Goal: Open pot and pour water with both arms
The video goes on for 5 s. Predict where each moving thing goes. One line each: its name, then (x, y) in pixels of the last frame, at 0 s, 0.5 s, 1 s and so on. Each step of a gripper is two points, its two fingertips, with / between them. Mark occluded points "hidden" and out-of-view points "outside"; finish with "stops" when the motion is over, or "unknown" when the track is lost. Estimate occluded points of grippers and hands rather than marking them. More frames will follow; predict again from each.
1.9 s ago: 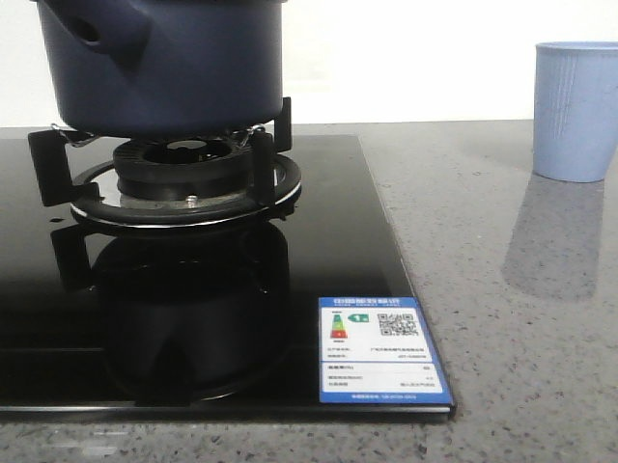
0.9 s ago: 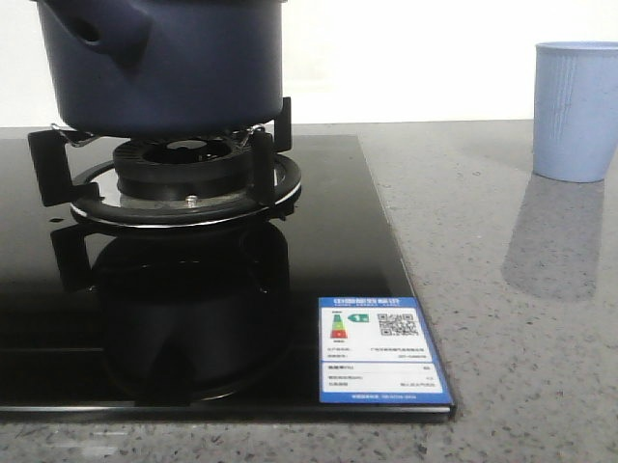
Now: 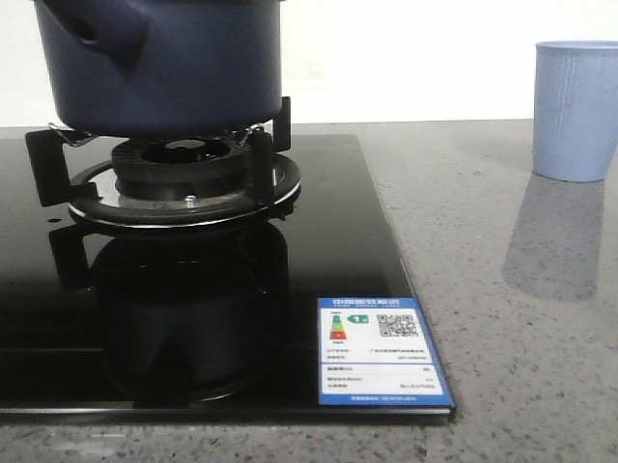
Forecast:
right black gripper: outside outside outside outside outside outside outside outside (570, 131)/(616, 118) (552, 127)/(612, 114) (533, 119)/(605, 109)

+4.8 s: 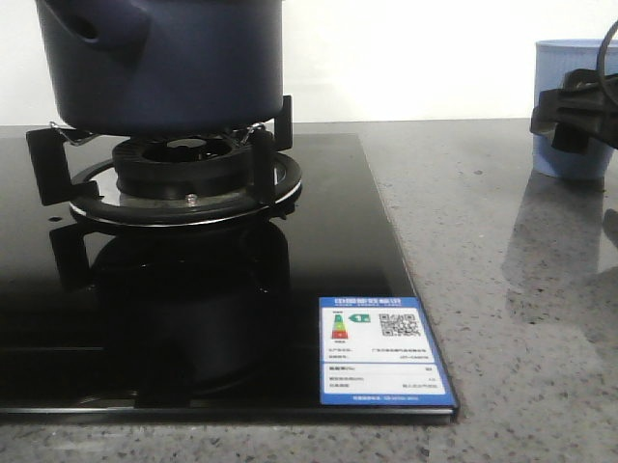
light blue ribbed cup: (581, 108) (586, 107) (587, 101) (575, 60) hidden hidden hidden hidden hidden hidden hidden
right black gripper: (533, 122)/(606, 110) (533, 114)/(602, 107) (530, 106)/(596, 101) (520, 75)/(587, 69) outside outside outside outside outside outside outside

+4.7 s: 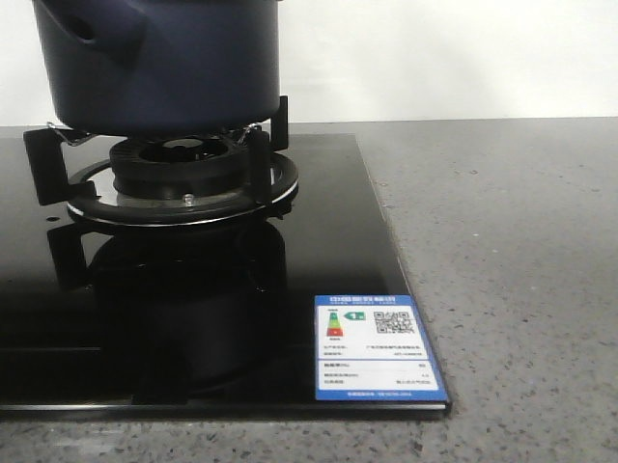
light blue ribbed cup: hidden hidden hidden hidden (574, 0) (545, 30) (515, 81) (508, 104) stops
right black gripper: outside outside outside outside outside (482, 66)/(526, 60) (470, 96)/(515, 86) (459, 114)/(509, 102) (454, 110)/(511, 97) (507, 91)/(552, 81) (587, 77)/(606, 71)

